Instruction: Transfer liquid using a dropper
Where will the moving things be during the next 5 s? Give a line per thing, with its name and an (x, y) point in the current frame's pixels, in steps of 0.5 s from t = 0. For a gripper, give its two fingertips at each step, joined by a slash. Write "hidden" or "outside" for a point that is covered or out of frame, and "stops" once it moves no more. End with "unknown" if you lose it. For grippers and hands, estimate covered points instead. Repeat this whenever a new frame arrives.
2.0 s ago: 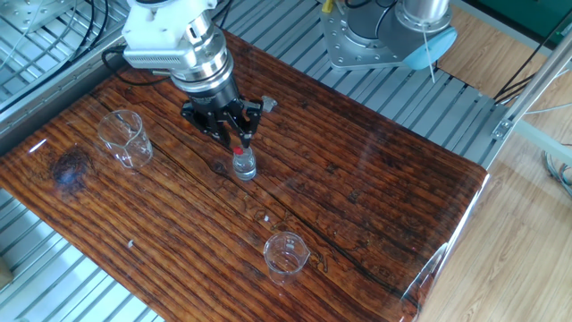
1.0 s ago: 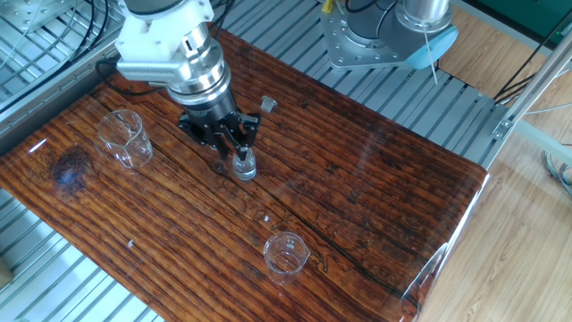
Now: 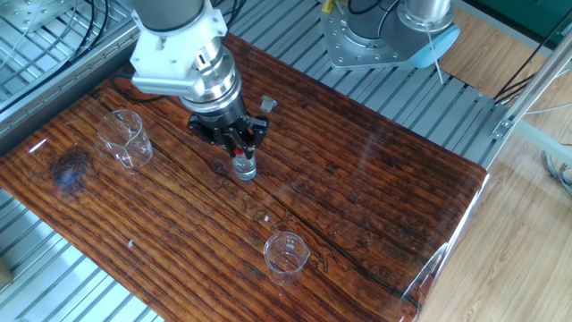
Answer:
gripper: (252, 154)/(235, 152) (252, 155)/(236, 153) (248, 154)/(233, 153) (248, 154)/(234, 153) (249, 156)/(236, 154) (243, 156)/(241, 156) (242, 155)/(241, 155) (240, 153)/(239, 153) (238, 152)/(233, 151) (245, 152)/(230, 150) (247, 151)/(229, 150)

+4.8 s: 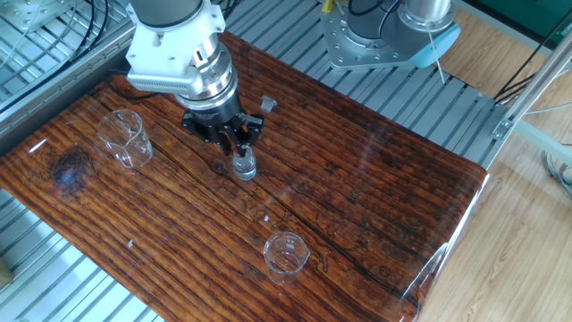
gripper: (245, 151)/(229, 150) (248, 152)/(230, 151) (252, 153)/(231, 151) (252, 148)/(230, 146) (250, 144)/(228, 142) (246, 136)/(224, 135) (237, 144)/(213, 143) (246, 162)/(215, 163) (279, 167)/(251, 175) (283, 158)/(258, 174) (281, 154)/(258, 173)

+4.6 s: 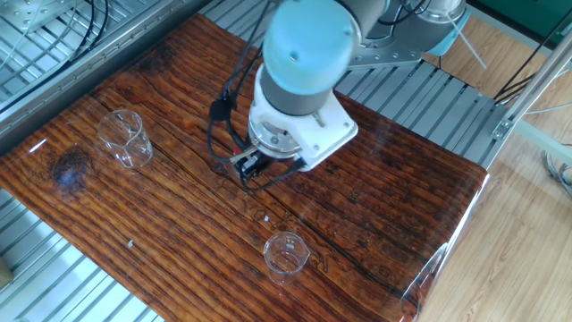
gripper: (281, 152)/(257, 170) (284, 160)/(261, 179) (295, 170)/(269, 193) (317, 178)/(291, 202) (318, 172)/(296, 192) (293, 163)/(276, 183) (273, 147)/(258, 167) (264, 144)/(252, 162) (258, 146)/(246, 163) (253, 146)/(242, 162) (249, 148)/(239, 162)

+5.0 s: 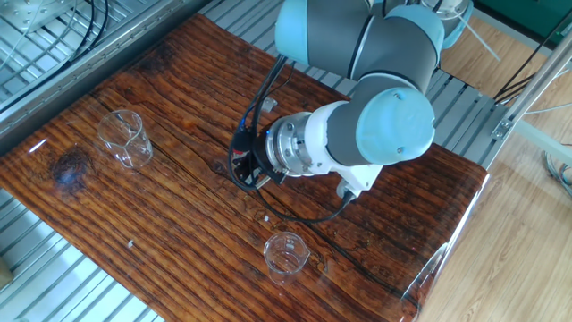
glass dropper with red bulb: (241, 160) (241, 160) (241, 160) (242, 160) (244, 160) (244, 159) (244, 157) (243, 154) (242, 148) (242, 143) (238, 138)
gripper: (250, 148)/(239, 162) (249, 148)/(240, 161) (251, 149)/(241, 163) (251, 149)/(243, 161) (249, 150)/(243, 159) (247, 153)/(245, 156) (246, 152)/(246, 153) (245, 148)/(245, 149) (244, 142)/(243, 142) (247, 139)/(246, 140) (243, 133)/(242, 134)

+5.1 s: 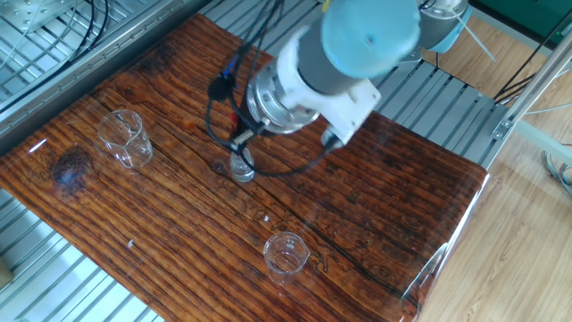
glass dropper with red bulb: (238, 137) (236, 131) (258, 148) (279, 166) (291, 180) (296, 192) (301, 204) (300, 213) (294, 220) (293, 225) (294, 229)
gripper: (242, 132)/(241, 133) (238, 121)/(237, 122) (255, 128)/(255, 129) (279, 149)/(278, 149) (303, 169)/(302, 169) (314, 175)/(313, 175) (310, 188)/(309, 188) (303, 191)/(302, 191) (299, 200)/(298, 200) (295, 210)/(294, 210) (297, 213)/(296, 213)

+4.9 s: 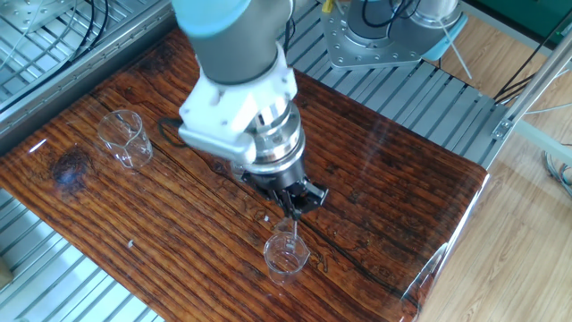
glass dropper with red bulb: (294, 228) (294, 233) (291, 240) (287, 248) (284, 253) (284, 250) stops
gripper: (297, 212)/(296, 212) (297, 220)/(296, 219) (295, 229)/(294, 228) (292, 235)/(291, 235) (288, 244)/(287, 244) (286, 242)/(285, 242) (288, 238)/(287, 237) (288, 237)/(287, 237) (288, 236)/(286, 235) (290, 237)/(283, 235) (292, 238)/(281, 234)

